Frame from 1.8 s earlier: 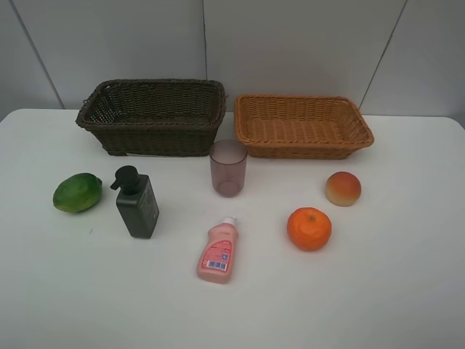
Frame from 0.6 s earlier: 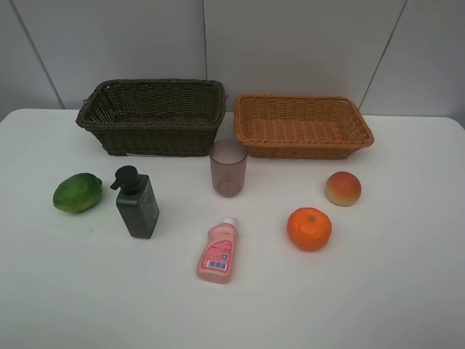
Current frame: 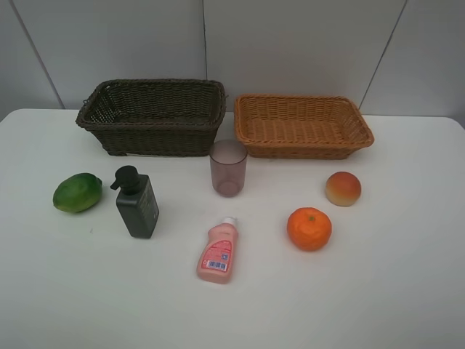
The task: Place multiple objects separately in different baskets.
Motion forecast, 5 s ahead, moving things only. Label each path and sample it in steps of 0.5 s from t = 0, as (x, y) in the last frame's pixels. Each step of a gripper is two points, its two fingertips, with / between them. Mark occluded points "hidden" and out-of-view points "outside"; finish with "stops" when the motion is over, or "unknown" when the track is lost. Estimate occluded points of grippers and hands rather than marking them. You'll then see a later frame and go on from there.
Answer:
right gripper: outside outside outside outside outside (401, 150)/(454, 150) (362, 160)/(417, 160) (344, 178)/(394, 178) (329, 187)/(376, 184) (322, 195)/(366, 191) (322, 197)/(365, 193)

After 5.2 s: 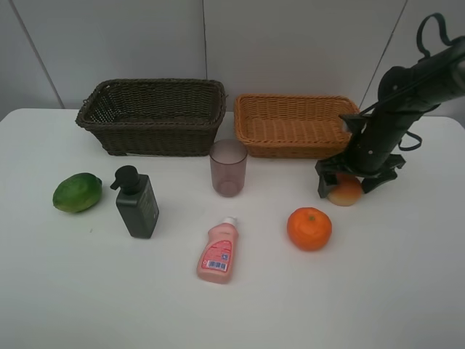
red-yellow peach: (343, 188) (343, 188) (345, 189) (346, 189) (353, 171) (363, 143) (344, 111) (334, 112) (331, 119) (329, 126) (327, 130)
right gripper: (322, 197)/(365, 193) (324, 198)/(364, 194) (329, 198)/(362, 193) (331, 198)/(363, 192) (337, 180)/(370, 173) (344, 152)/(380, 145) (327, 122)/(361, 114) (320, 121)/(350, 112) (318, 125)/(349, 115) (317, 128)/(349, 116) (320, 117)/(354, 106)

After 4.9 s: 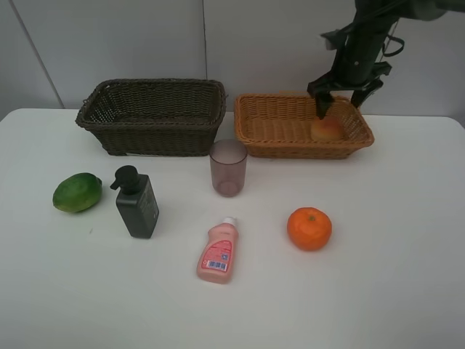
right gripper: (321, 118)/(355, 107) (313, 110)/(350, 99) (321, 174)/(360, 155) (313, 193)/(349, 173) (304, 213)/(339, 190) (295, 233)/(328, 208) (291, 238)/(324, 213) (289, 243)/(322, 218) (292, 249)/(324, 223) (296, 252)/(324, 226) (297, 252)/(324, 227)

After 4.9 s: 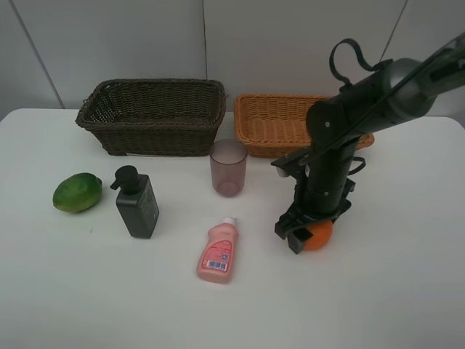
orange tangerine: (311, 228) (311, 228) (315, 209) (312, 167) (305, 121) (300, 100) (299, 103) (301, 110) (304, 120) (307, 123) (307, 123)
right gripper: (297, 252)/(324, 227) (297, 252)/(324, 227) (298, 233)/(329, 206) (292, 190)/(327, 165) (286, 141)/(320, 120) (282, 117)/(314, 99) (282, 118)/(312, 100) (281, 121)/(313, 104) (281, 124)/(314, 107) (285, 124)/(318, 106) (294, 112)/(329, 95)

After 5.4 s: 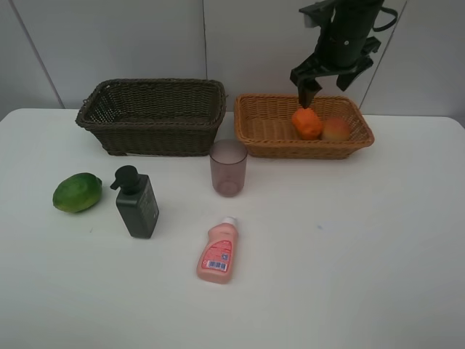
right gripper: (304, 107)/(342, 89) (336, 141)/(377, 118) (382, 177)/(427, 152) (420, 193)/(464, 169) outside outside outside outside outside outside outside

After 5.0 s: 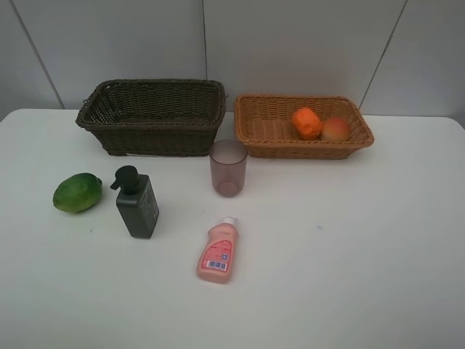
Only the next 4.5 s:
left gripper: outside outside outside outside outside (120, 98)/(77, 90) (216, 115)/(178, 98) (246, 145)/(214, 126) (249, 166)/(221, 142) (249, 175)/(222, 150)

